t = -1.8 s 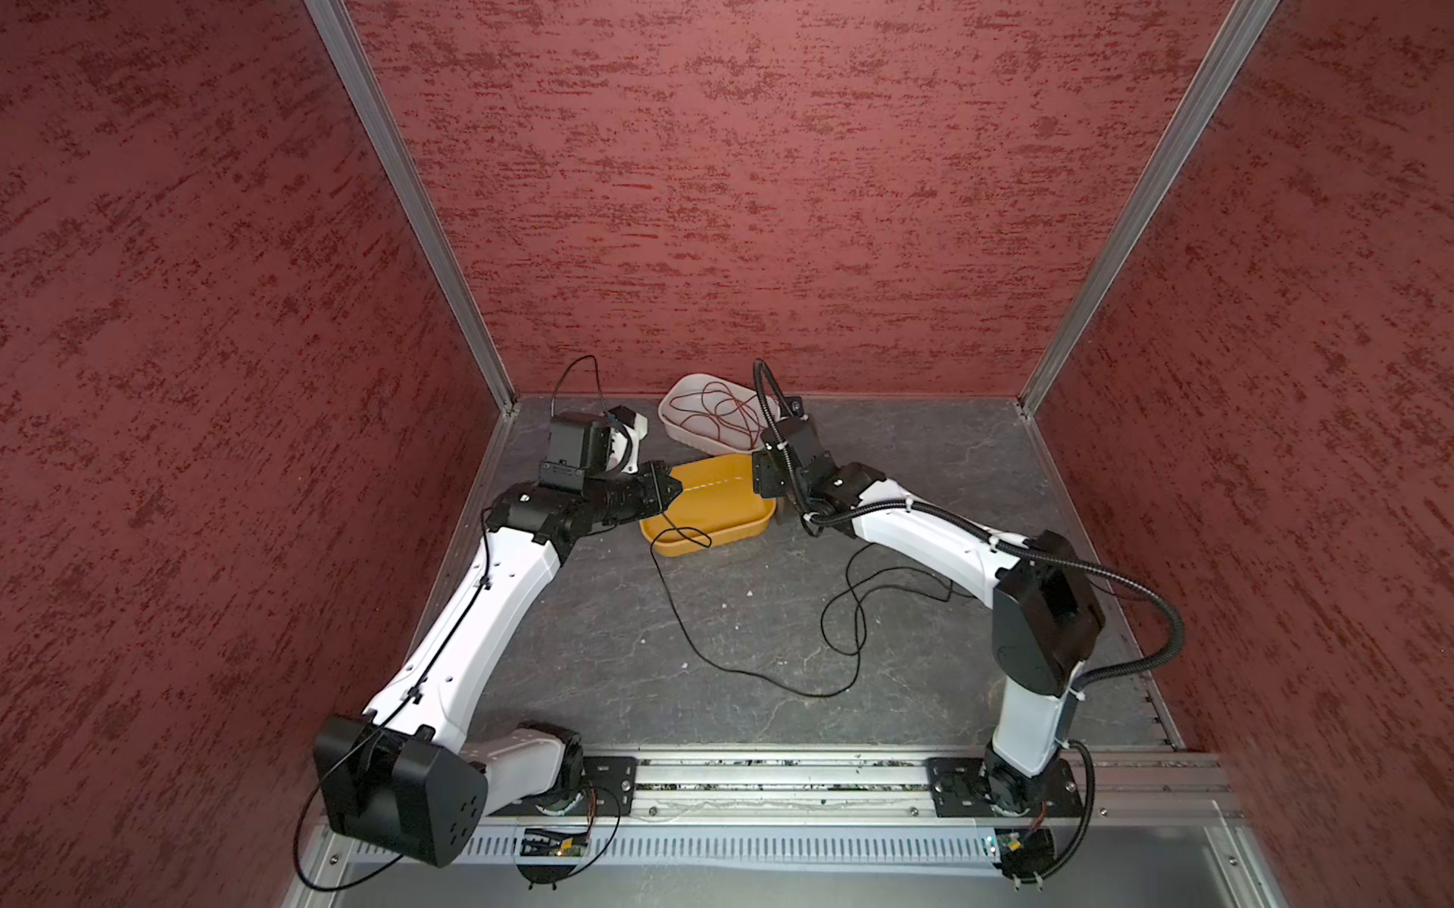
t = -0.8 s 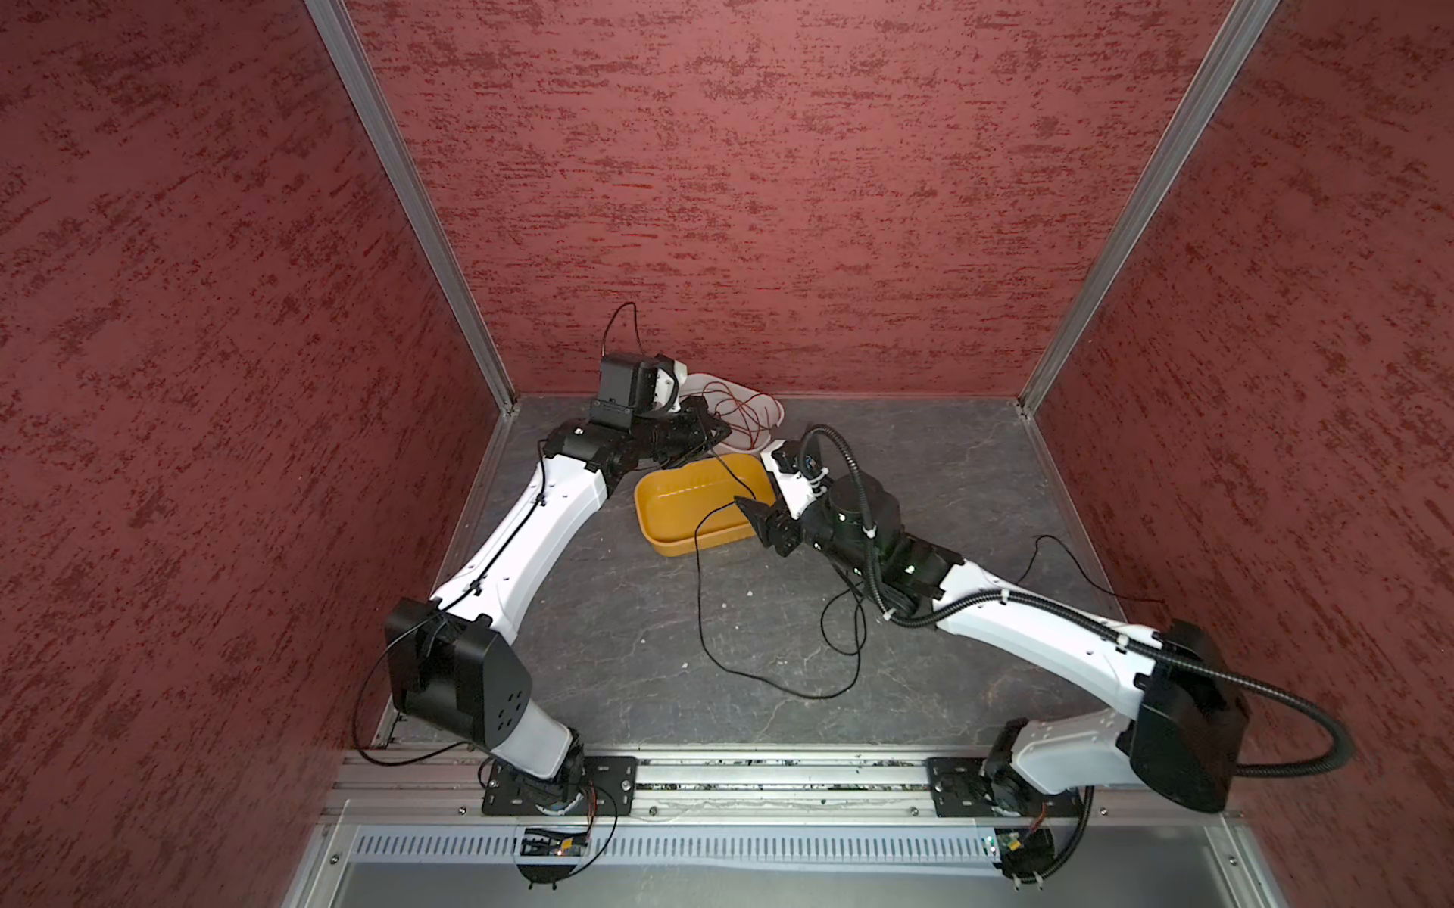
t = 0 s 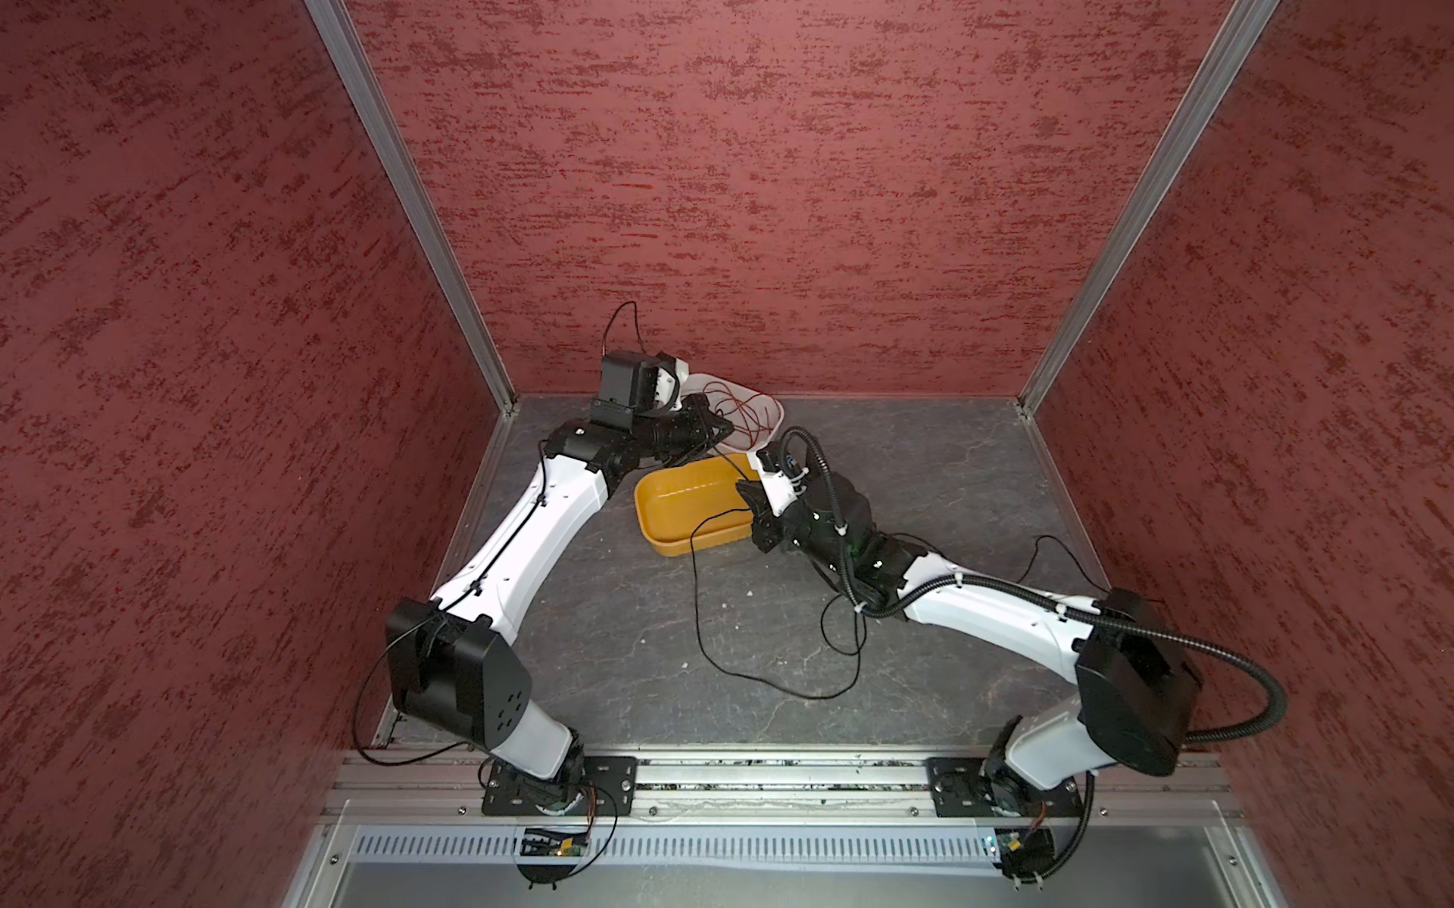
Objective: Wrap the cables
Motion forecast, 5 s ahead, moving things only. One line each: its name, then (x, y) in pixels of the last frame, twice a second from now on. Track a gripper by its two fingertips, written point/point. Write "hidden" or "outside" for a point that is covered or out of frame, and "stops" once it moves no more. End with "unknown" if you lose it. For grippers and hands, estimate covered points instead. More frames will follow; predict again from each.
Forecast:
black cable: (847, 592) (851, 596) (853, 604) (854, 613) (857, 614) stops
robot's left gripper: (732, 429)/(733, 428) (712, 442)/(748, 423) (728, 456)/(761, 446) (751, 476)/(782, 467) (782, 487)/(808, 483) (782, 487)/(800, 486) (782, 471)/(790, 472) (786, 460)/(799, 460) (785, 464)/(812, 467) (780, 476)/(806, 479) (776, 488)/(798, 490)
robot's right gripper: (737, 487)/(740, 485) (760, 496)/(761, 494) (797, 561)/(798, 559) (788, 574)/(789, 572) (788, 553)/(789, 552) (792, 562)/(794, 560) (803, 559)/(805, 558) (820, 544)/(822, 543) (821, 561)/(823, 560) (835, 568)/(837, 567) (836, 542)/(838, 541)

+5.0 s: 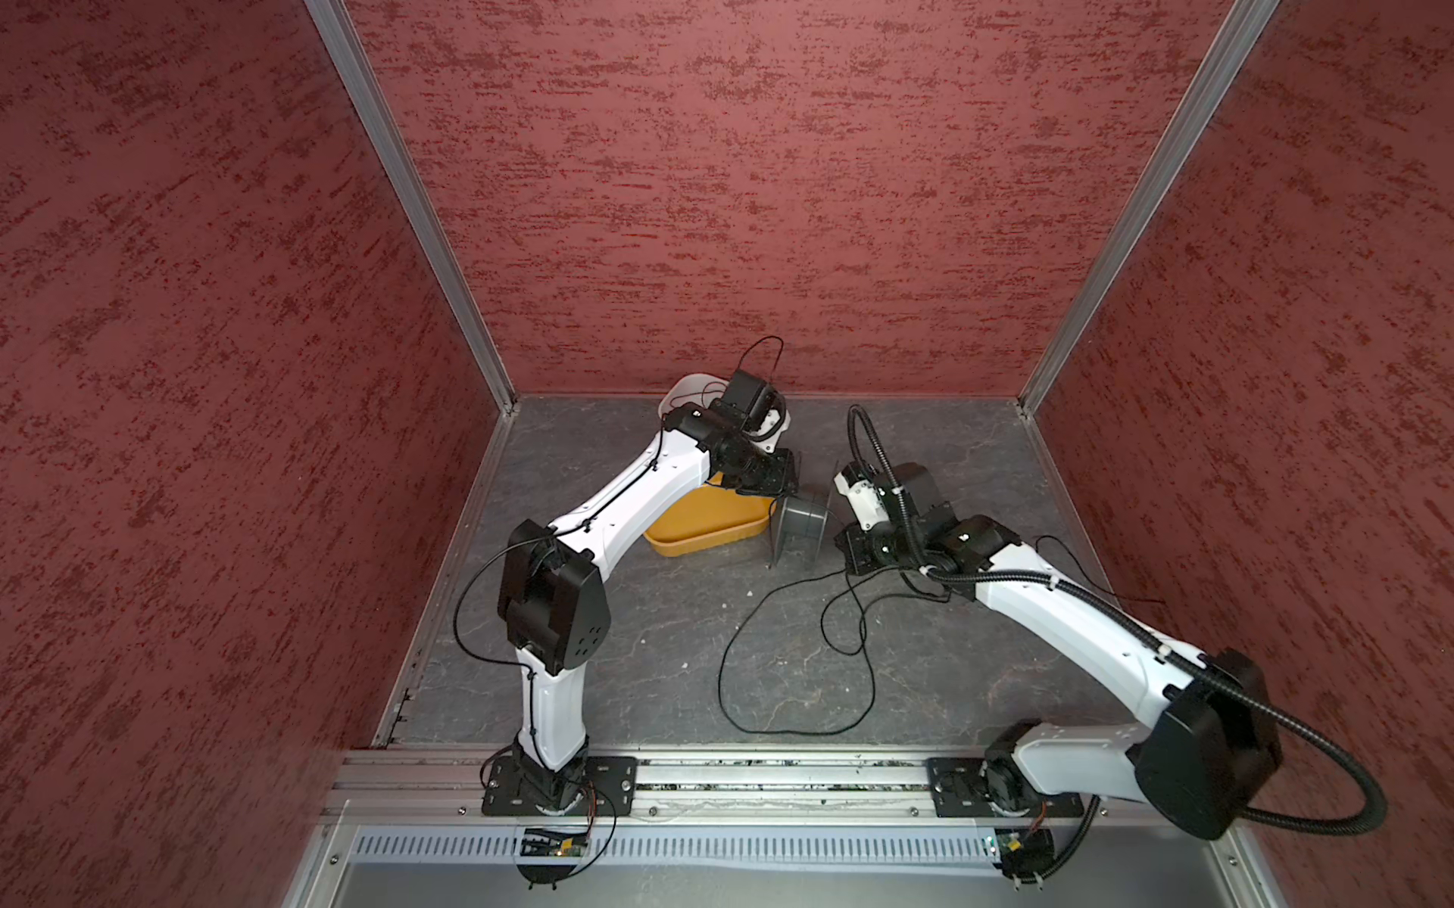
robot's right gripper: (836, 542)/(838, 541) (857, 546)/(860, 545) (859, 548)/(861, 547) (829, 542)/(831, 541) (824, 532)/(826, 531) (823, 533)/(825, 532) (820, 532)/(822, 531) (815, 526)/(817, 525) stops

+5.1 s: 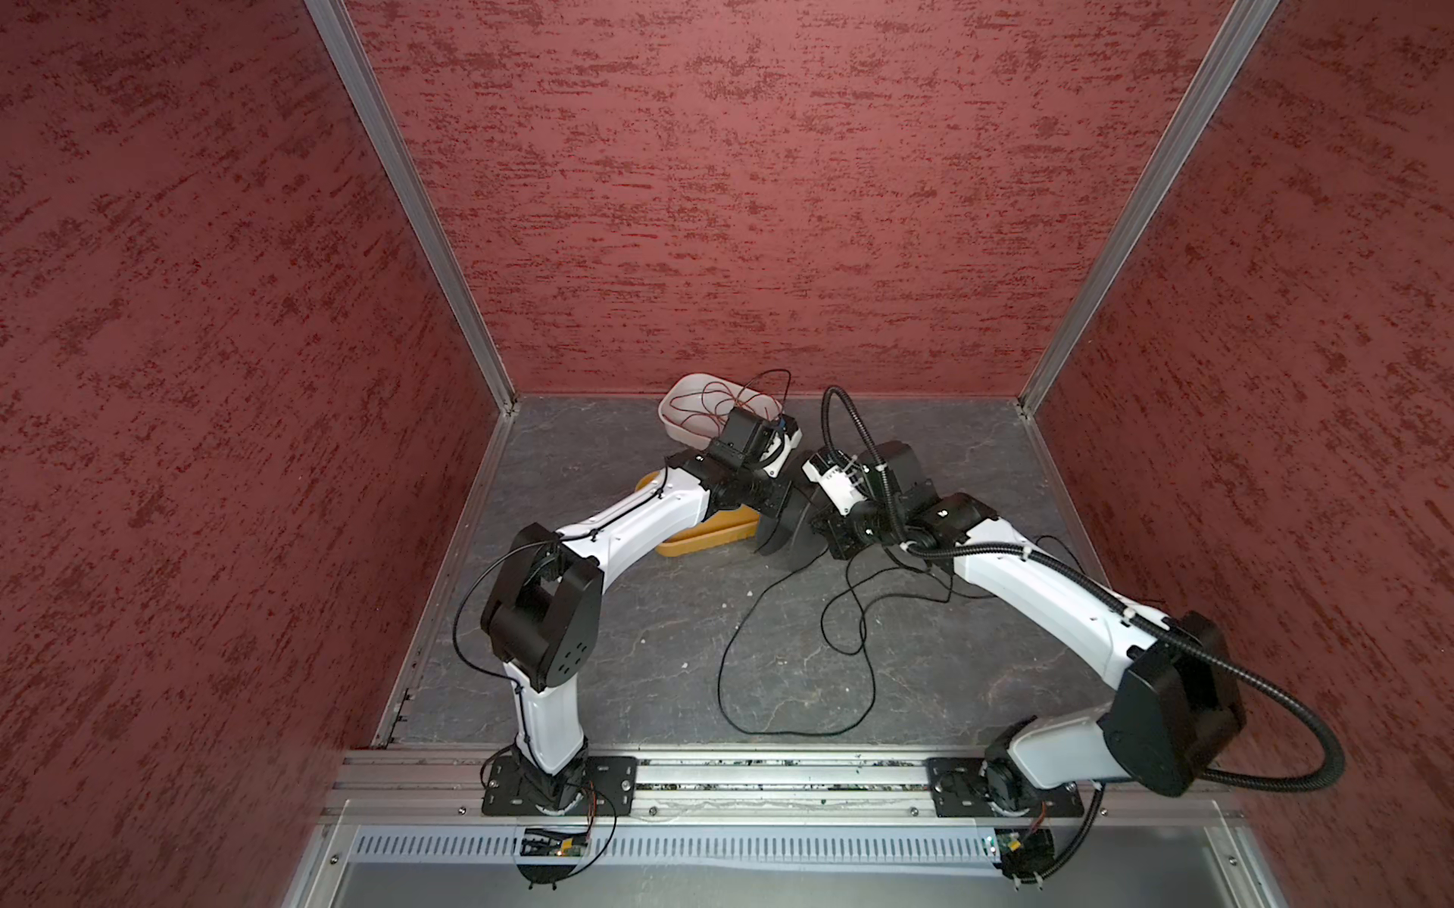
black cable: (868, 613) (868, 613) (870, 602) (868, 592) (866, 585) stops
dark grey spool: (791, 508) (793, 506) (783, 480) (765, 460) (745, 445) (730, 447) (716, 449) (718, 445) (716, 428) (714, 410) (711, 393)
robot's left gripper: (785, 491)/(789, 493) (787, 490)/(789, 491) (769, 455)/(772, 456) (736, 425)/(739, 425) (724, 422)/(727, 422) (713, 416)/(716, 416) (692, 433)/(695, 433) (686, 430)/(689, 430) (685, 418)/(688, 417) (677, 395)/(680, 393) (686, 392)/(689, 390)
robot's right gripper: (811, 525)/(812, 524) (806, 529)/(823, 518) (801, 525)/(845, 504) (776, 547)/(807, 528) (750, 562)/(773, 550) (740, 561)/(745, 559) (767, 504)/(768, 503) (788, 473)/(790, 472) (781, 515)/(783, 514) (756, 533)/(757, 532) (724, 533)/(726, 532)

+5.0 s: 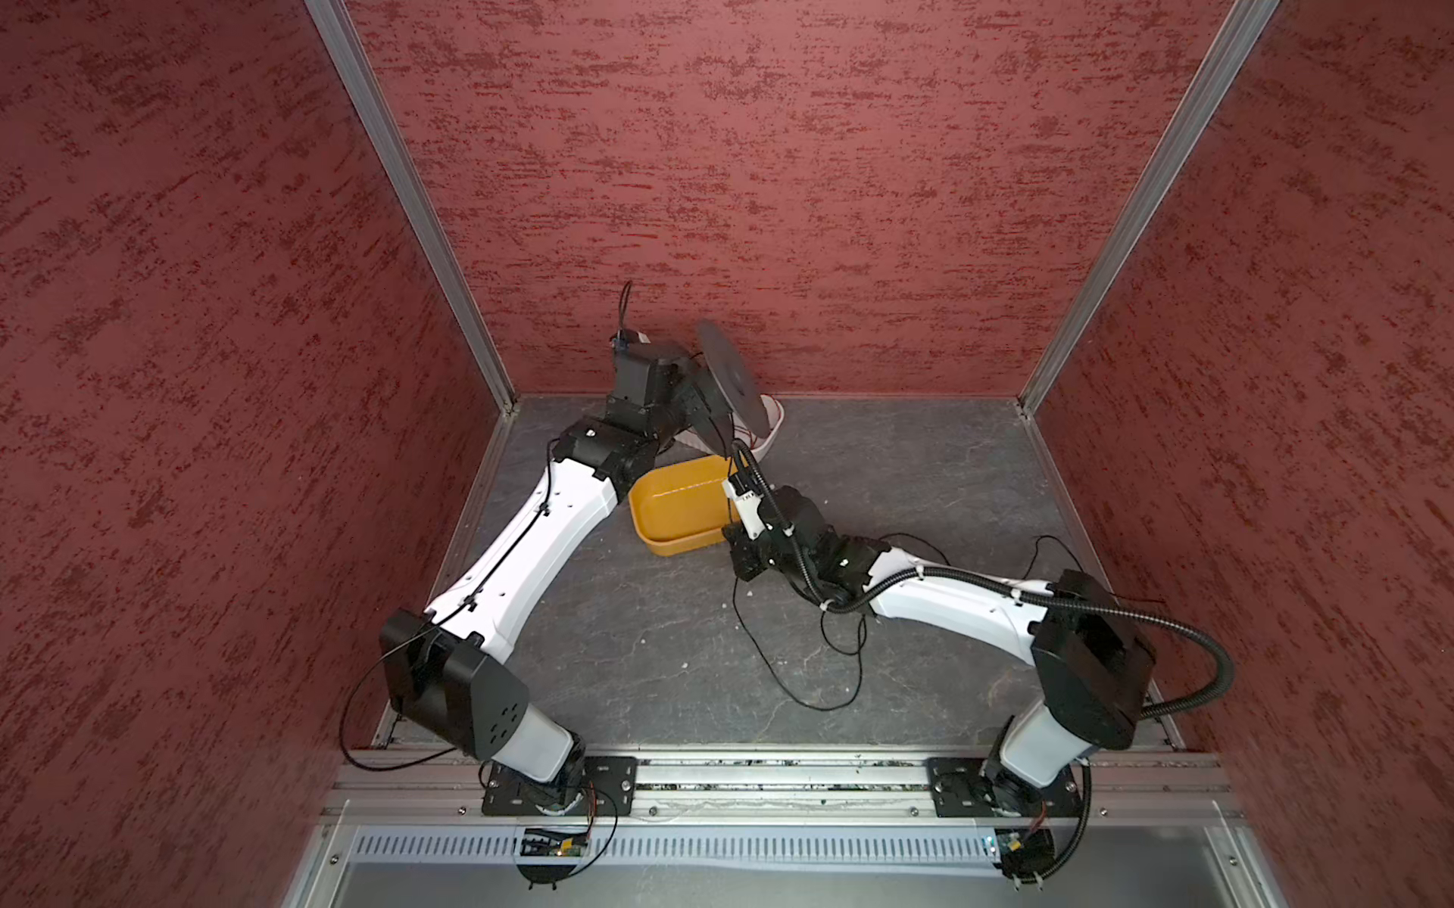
black cable: (861, 577) (860, 574) (861, 572) (873, 569) (876, 564) stops
dark grey spool: (711, 393) (712, 404) (717, 419) (730, 443) (736, 456) (742, 470) (732, 454) (727, 428) (724, 421) stops
robot's left gripper: (686, 392)/(689, 390) (684, 396)/(687, 395) (681, 402)/(684, 401) (706, 415)/(709, 416) (719, 438)/(722, 440) (733, 446)/(736, 447) (709, 437)/(712, 437) (696, 404)/(699, 405) (696, 406)/(699, 406) (692, 404)/(696, 404) (685, 402)/(688, 401)
robot's right gripper: (724, 533)/(726, 532) (710, 515)/(712, 514) (726, 500)/(728, 499) (757, 450)/(759, 448) (788, 443)/(790, 442) (803, 427)/(805, 426) (797, 463)/(809, 459) (785, 483)/(816, 471) (770, 519)/(792, 504) (749, 543)/(759, 537) (753, 541)/(754, 540)

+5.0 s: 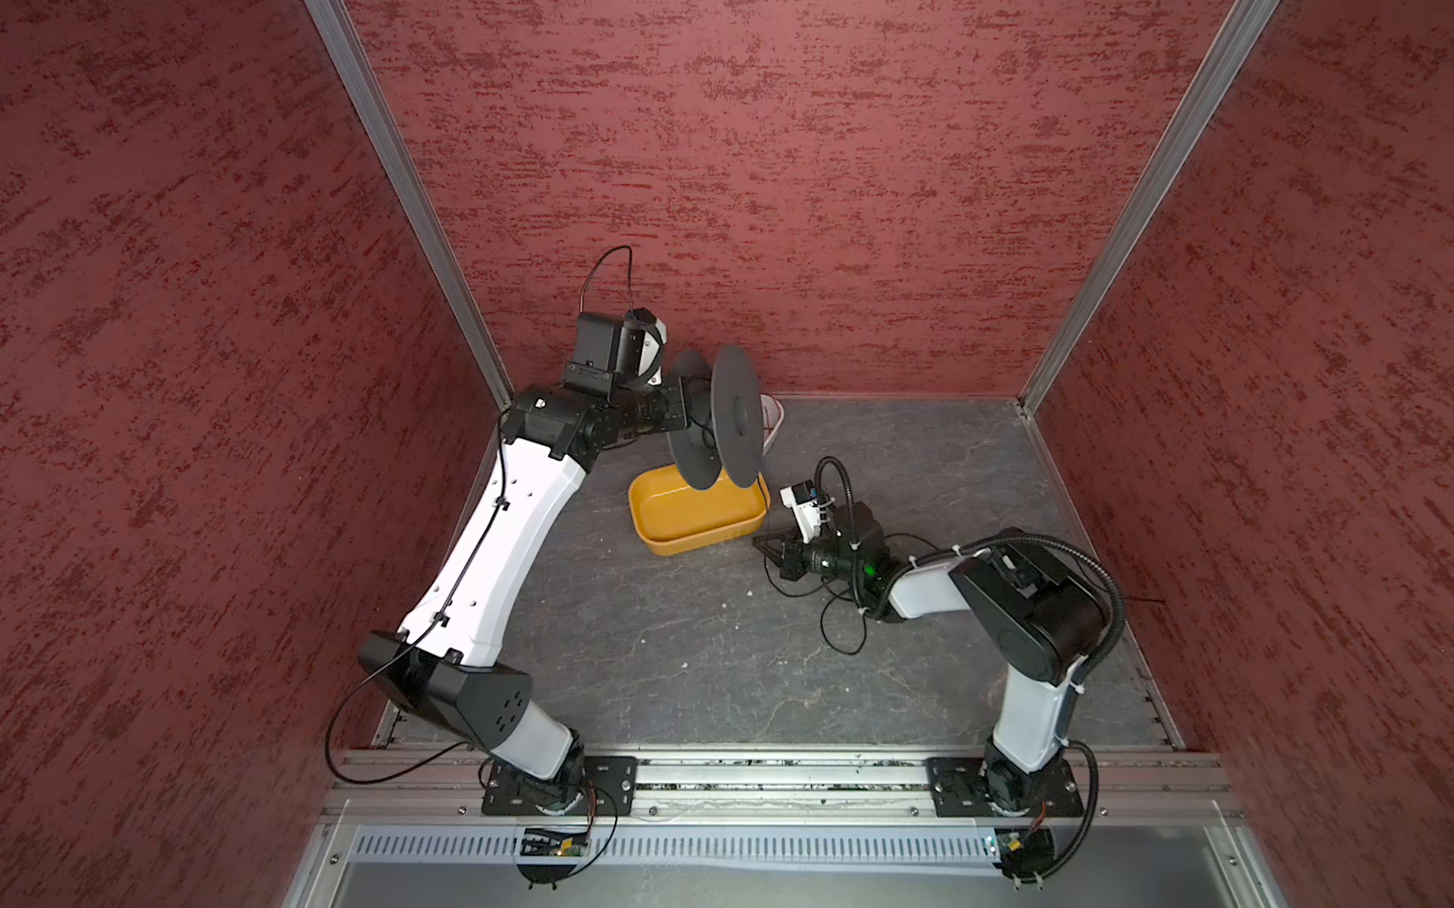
dark grey spool: (716, 418) (691, 406) (688, 434) (701, 447) (713, 460) (724, 468) (732, 475) (732, 469) (726, 438) (723, 426) (718, 424)
robot's left gripper: (685, 402)/(688, 401) (662, 399)/(666, 398) (669, 419)/(672, 419) (676, 431)/(679, 431) (683, 443)/(686, 444) (698, 442)/(702, 443) (707, 449)/(711, 450) (706, 450)/(710, 451) (698, 417)/(701, 417) (693, 410)/(696, 409) (686, 409)/(689, 409)
robot's right gripper: (753, 541)/(754, 540) (735, 562)/(737, 561) (706, 568)/(707, 566) (719, 515)/(721, 514) (742, 472)/(744, 471) (777, 437)/(781, 434) (792, 428)/(794, 427) (802, 453)/(808, 451) (791, 506)/(826, 497) (805, 501)/(838, 485) (806, 497)/(827, 485)

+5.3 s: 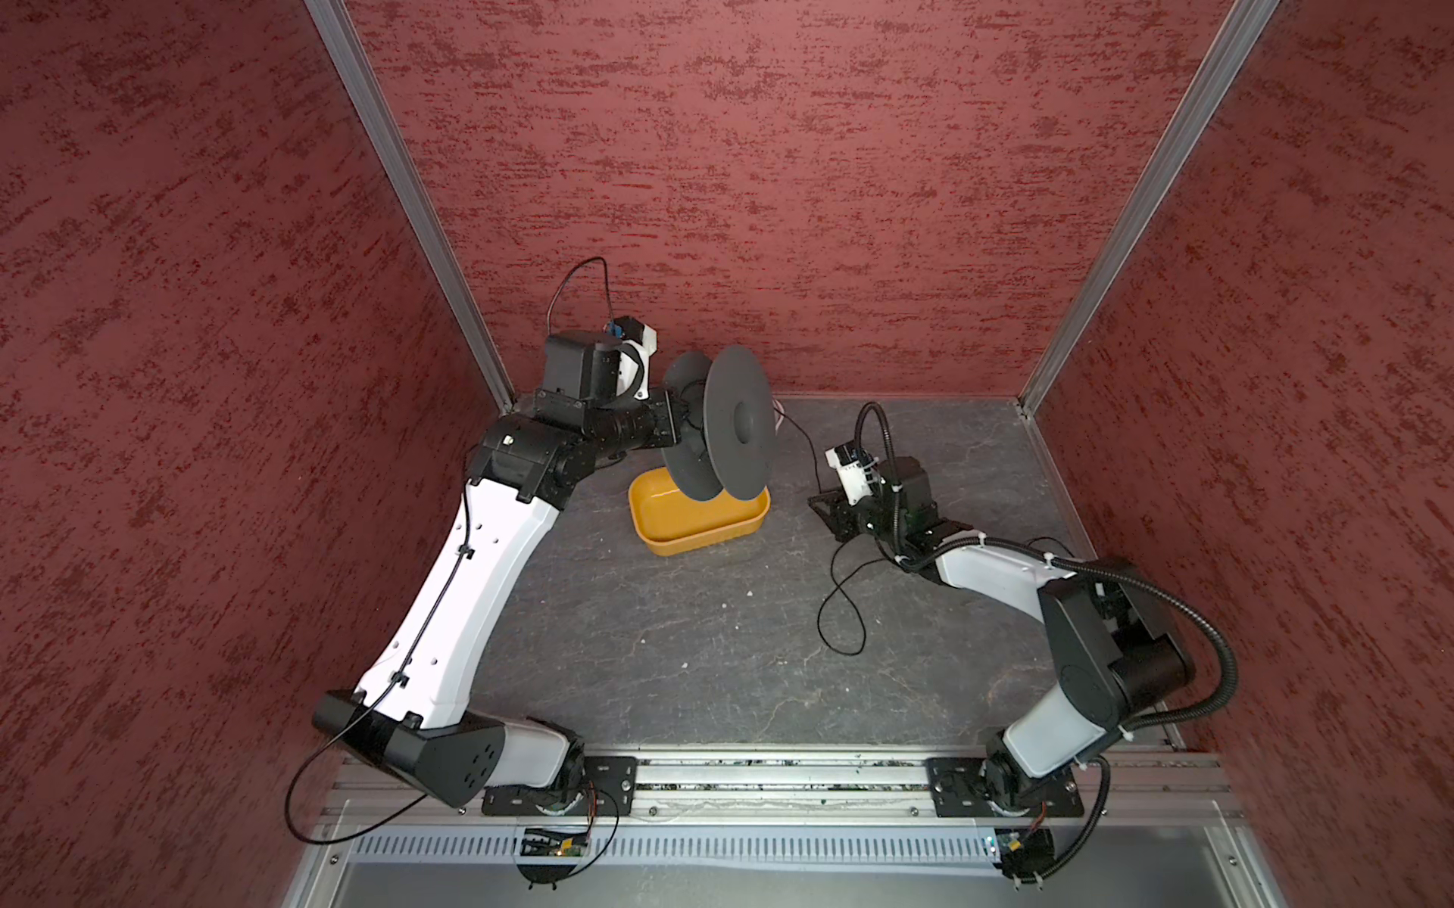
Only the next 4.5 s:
black cable: (891, 545) (891, 547) (885, 550) (871, 553) (849, 558) (830, 561) (827, 560) (831, 559) (838, 556) (846, 553)
dark grey spool: (716, 424) (710, 423) (710, 422) (701, 420) (690, 422) (685, 435) (691, 449) (704, 459) (721, 469) (740, 479)
robot's left gripper: (684, 408)/(687, 408) (675, 409)/(679, 408) (678, 414)/(681, 412) (669, 414)/(672, 412) (658, 416)/(661, 414) (661, 427)/(664, 426) (664, 435)/(668, 435) (671, 441)/(674, 441) (698, 448)/(701, 449) (723, 458)/(726, 459)
robot's right gripper: (809, 501)/(820, 495) (818, 495)/(820, 494) (809, 517)/(811, 517) (771, 534)/(773, 533) (729, 560)/(731, 558) (699, 551)/(701, 549) (722, 499)/(724, 497) (737, 473)/(739, 471) (767, 438)/(770, 436) (799, 424)/(805, 422)

